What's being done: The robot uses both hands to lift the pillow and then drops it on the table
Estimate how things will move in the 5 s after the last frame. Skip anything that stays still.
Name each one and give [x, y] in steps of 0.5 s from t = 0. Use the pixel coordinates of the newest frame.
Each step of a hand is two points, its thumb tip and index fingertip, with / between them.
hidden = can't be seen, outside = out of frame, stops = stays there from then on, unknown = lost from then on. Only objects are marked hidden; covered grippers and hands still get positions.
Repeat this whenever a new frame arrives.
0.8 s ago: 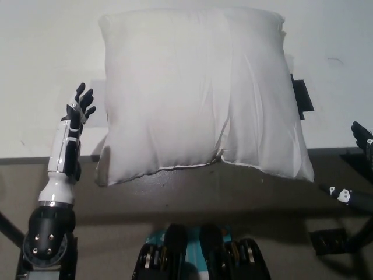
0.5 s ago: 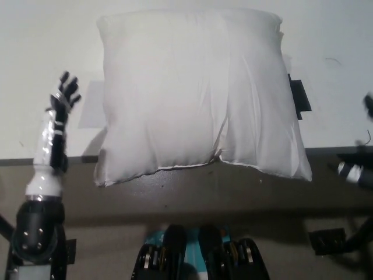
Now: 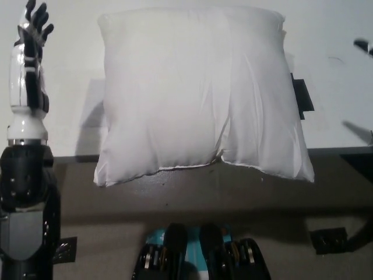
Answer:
white pillow: [198, 91] [198, 91] [198, 91] [198, 91] [198, 89] [199, 83] [202, 80] [215, 43] [232, 5] [225, 19] [213, 48]
left robot hand: [20, 27]/[32, 0] [47, 20]/[51, 1] [72, 55]/[72, 44] [88, 72]/[91, 68] [102, 74]/[105, 76] [117, 70]/[116, 74] [123, 67]/[122, 72] [127, 25]/[127, 29] [126, 0]/[129, 0] [130, 0]/[130, 5] [131, 23]/[129, 33]
right robot hand: [354, 42]/[372, 0] [325, 21]/[372, 0] [305, 66]/[343, 36] [285, 79]/[315, 61] [276, 78]/[299, 66] [275, 85]/[285, 69] [277, 85]/[282, 70] [298, 42]/[303, 26] [327, 0]/[333, 0] [312, 18]/[319, 5] [293, 58]/[302, 35]

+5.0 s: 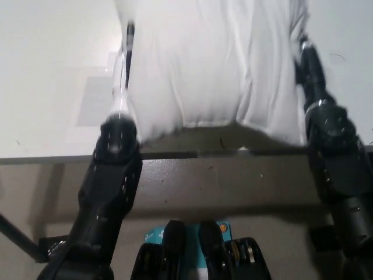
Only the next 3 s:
white pillow: [213, 48] [208, 80] [212, 78] [212, 81] stops
left robot hand: [131, 23]/[129, 33] [129, 67]/[128, 73] [125, 62]/[122, 67] [95, 87]/[97, 78] [73, 118]/[81, 98] [80, 158]/[94, 137] [84, 154]/[97, 132]
right robot hand: [293, 58]/[302, 35] [278, 80]/[288, 70] [287, 70]/[298, 56] [314, 115]/[340, 83] [333, 166]/[371, 119] [323, 224]/[362, 174] [324, 218]/[363, 167]

